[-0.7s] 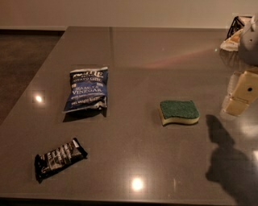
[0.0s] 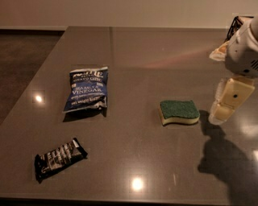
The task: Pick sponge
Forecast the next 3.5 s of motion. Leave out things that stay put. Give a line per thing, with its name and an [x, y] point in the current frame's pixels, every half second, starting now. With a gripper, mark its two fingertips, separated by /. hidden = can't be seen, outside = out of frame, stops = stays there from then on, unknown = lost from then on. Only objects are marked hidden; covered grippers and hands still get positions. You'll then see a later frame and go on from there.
green and yellow sponge: [179, 112] [179, 112] [179, 112] [179, 112] [180, 110] [181, 105] [186, 90] [189, 79]
robot gripper: [215, 121]/[210, 56] [202, 126]/[199, 68] [189, 130]/[187, 80] [184, 129]/[184, 90] [182, 122]/[183, 95] [183, 113]/[183, 93] [188, 99]/[188, 78] [191, 89]/[191, 66]

